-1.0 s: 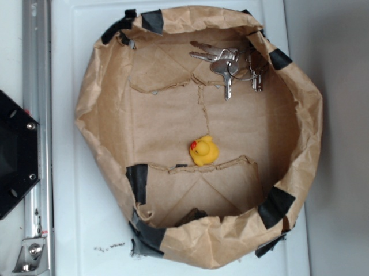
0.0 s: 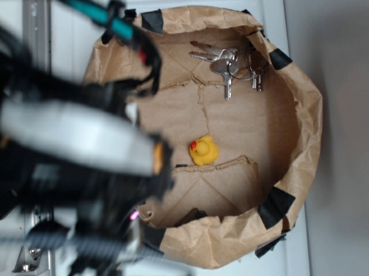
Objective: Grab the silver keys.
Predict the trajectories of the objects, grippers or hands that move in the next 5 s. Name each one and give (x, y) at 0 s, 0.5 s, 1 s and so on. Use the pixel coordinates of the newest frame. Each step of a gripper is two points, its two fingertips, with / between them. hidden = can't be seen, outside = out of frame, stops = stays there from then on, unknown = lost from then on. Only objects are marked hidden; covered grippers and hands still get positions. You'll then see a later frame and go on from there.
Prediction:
robot's right gripper: (138, 133)/(142, 215) (176, 101)/(187, 170) (195, 87)/(213, 146) (209, 91)/(229, 143) (232, 95)/(249, 147) (235, 95)/(250, 148) (234, 85)/(248, 138) (222, 60)/(233, 111) (218, 61)/(226, 112) (227, 58)/(237, 107) (238, 54)/(249, 103)

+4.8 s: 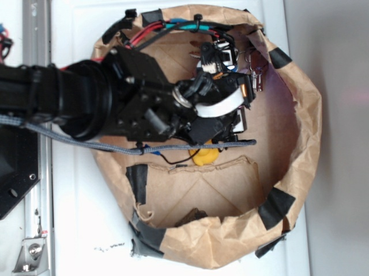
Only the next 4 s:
silver keys: (229, 66) (229, 66) (229, 66) (230, 66) (229, 66) (225, 67) (222, 68) hidden hidden
robot's right gripper: (233, 57)/(243, 106) (244, 48)/(256, 97) (249, 40)/(262, 88) (251, 40)/(262, 85) (252, 59)/(257, 82) (245, 68)/(247, 81) (241, 68)/(244, 81) (194, 117)/(193, 133) (193, 115)/(194, 131)

